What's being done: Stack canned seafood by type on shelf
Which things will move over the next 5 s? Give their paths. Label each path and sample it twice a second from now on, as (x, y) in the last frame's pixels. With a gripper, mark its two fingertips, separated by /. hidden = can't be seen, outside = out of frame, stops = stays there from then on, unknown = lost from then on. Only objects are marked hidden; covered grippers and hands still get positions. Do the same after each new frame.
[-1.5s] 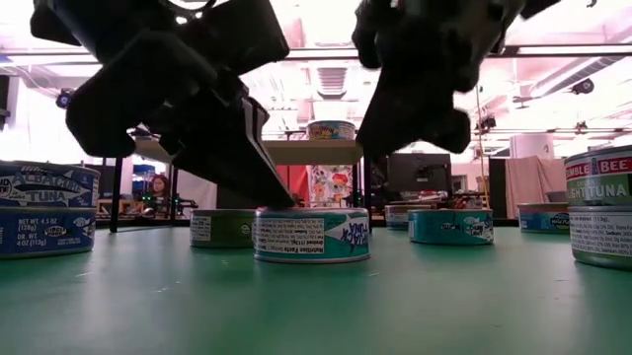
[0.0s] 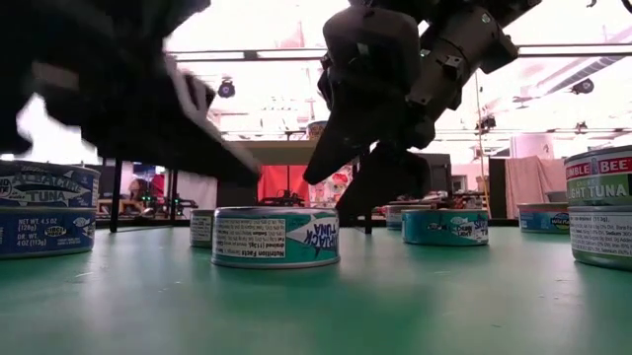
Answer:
teal skipjack tuna can: (275, 238) (281, 237) (286, 237) (297, 233) (305, 230) (302, 227) (303, 224) (302, 222) (294, 211) (304, 164) (346, 76)
teal StarKist chunk light can: (445, 227) (445, 227) (445, 227) (445, 227) (444, 227) (441, 228) (441, 228) (438, 227) (430, 227) (425, 228) (425, 228)
robot's left gripper: (258, 173)/(258, 173) (218, 221)/(218, 221) (247, 185)/(247, 185) (253, 249)/(253, 249) (238, 254)/(238, 254) (240, 254)/(240, 254) (244, 258)/(244, 258) (238, 263)/(238, 263) (236, 258)/(236, 258) (238, 218)/(238, 218) (252, 52)/(252, 52)
robot's right gripper: (315, 182)/(337, 217) (311, 176)/(330, 206) (314, 186)/(337, 216) (322, 194)/(345, 227) (314, 175)/(337, 222) (310, 164)/(330, 213) (311, 168)/(331, 214) (318, 172)/(342, 218) (287, 155)/(308, 212) (310, 152)/(316, 176) (356, 50)/(349, 55)

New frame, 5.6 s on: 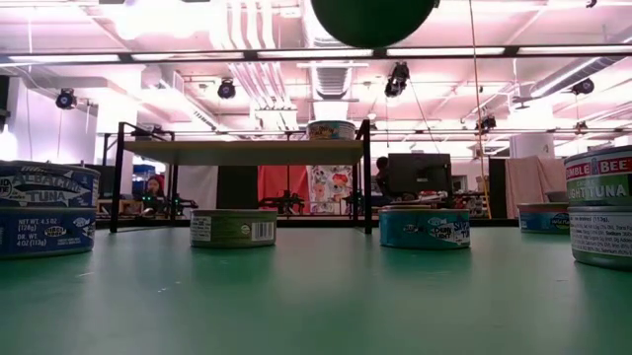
teal skipjack tuna can: (372, 0) (361, 4) (361, 4) (356, 20) (317, 31) (259, 83) (222, 115) (219, 125) (220, 132) stops
robot's left gripper: outside outside outside outside (297, 2)/(301, 15) (227, 89)/(227, 100) (221, 98)/(217, 110) (216, 121)/(213, 132) (221, 118)/(215, 137) (221, 111)/(218, 131) (241, 80)/(241, 91)
robot's right gripper: outside outside outside (360, 18)/(354, 4) outside outside (378, 46)/(376, 28) (373, 55)/(371, 39) stops

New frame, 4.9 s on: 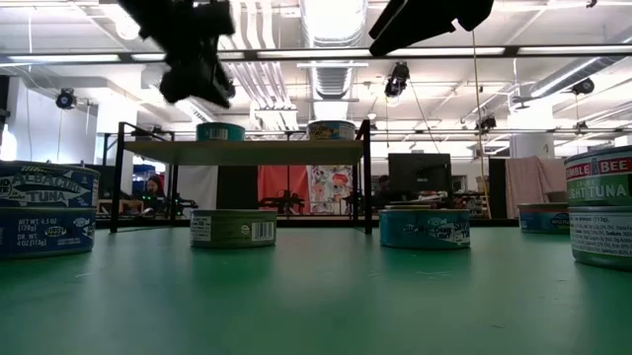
teal skipjack tuna can: (220, 133) (220, 133) (220, 133) (218, 133) (214, 133) (210, 132) (209, 132) (208, 132) (203, 132) (196, 132) (190, 131)
robot's left gripper: (232, 88)/(231, 104) (238, 92)/(238, 92) (229, 122)/(229, 122) (225, 127)/(225, 127) (213, 119)/(213, 119) (227, 113)/(227, 113) (225, 126)/(225, 126) (218, 111)/(218, 111) (222, 129)/(222, 129) (193, 124)/(193, 124) (213, 124)/(213, 124)

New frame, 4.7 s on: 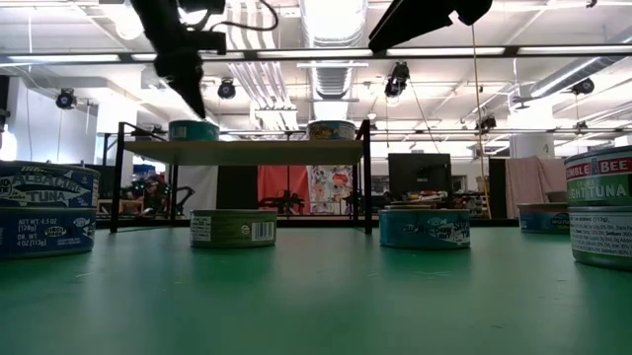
teal skipjack tuna can: (194, 131) (188, 131) (182, 130) stops
robot's left gripper: (206, 117)/(206, 117) (212, 128)/(212, 128) (198, 125)/(198, 125) (187, 117)/(187, 117) (200, 128)/(200, 128) (199, 124)/(199, 124) (168, 112)/(168, 112) (165, 122)/(165, 122) (165, 124)/(165, 124) (176, 120)/(176, 120) (169, 123)/(169, 123)

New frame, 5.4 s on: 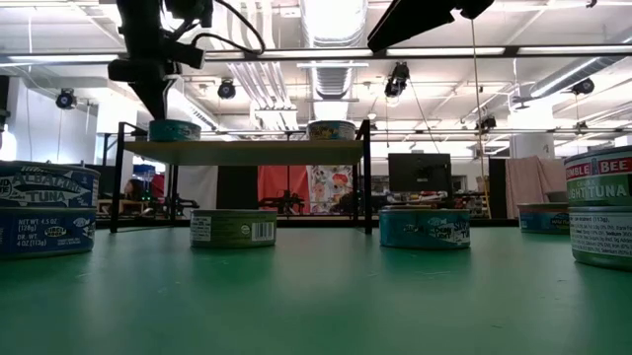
robot's left gripper: (162, 124)/(162, 124) (185, 119)/(185, 119) (190, 126)/(190, 126) (182, 121)/(182, 121) (177, 103)/(177, 103) (170, 108)/(170, 108) (124, 111)/(124, 111) (142, 112)/(142, 112) (153, 129)/(153, 129) (145, 125)/(145, 125) (187, 116)/(187, 116)
robot's right gripper: (371, 51)/(370, 45) (371, 51)/(370, 45) (371, 51)/(370, 46) (371, 51)/(371, 46) (370, 51)/(370, 46) (311, 48)/(317, 48) (313, 83)/(317, 80) (330, 91)/(331, 87) stops

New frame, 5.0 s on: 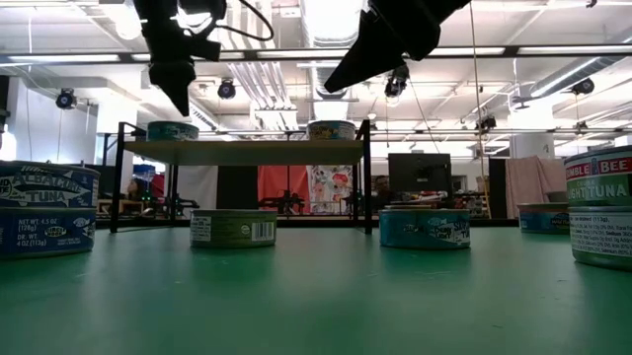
robot's left gripper: (187, 116)/(187, 116) (192, 119)/(192, 119) (199, 119)/(199, 119) (194, 132)/(194, 132) (191, 124)/(191, 124) (192, 125)/(192, 125) (192, 124)/(192, 124) (185, 123)/(185, 123) (184, 117)/(184, 117) (176, 98)/(176, 98) (151, 121)/(151, 121)
robot's right gripper: (328, 90)/(331, 87) (328, 90)/(331, 87) (328, 90)/(331, 87) (329, 91)/(331, 87) (329, 91)/(332, 88) (329, 91)/(332, 87) (329, 91)/(332, 87) (329, 91)/(332, 87) (329, 91)/(332, 87) (329, 91)/(332, 88) (339, 101)/(341, 97)

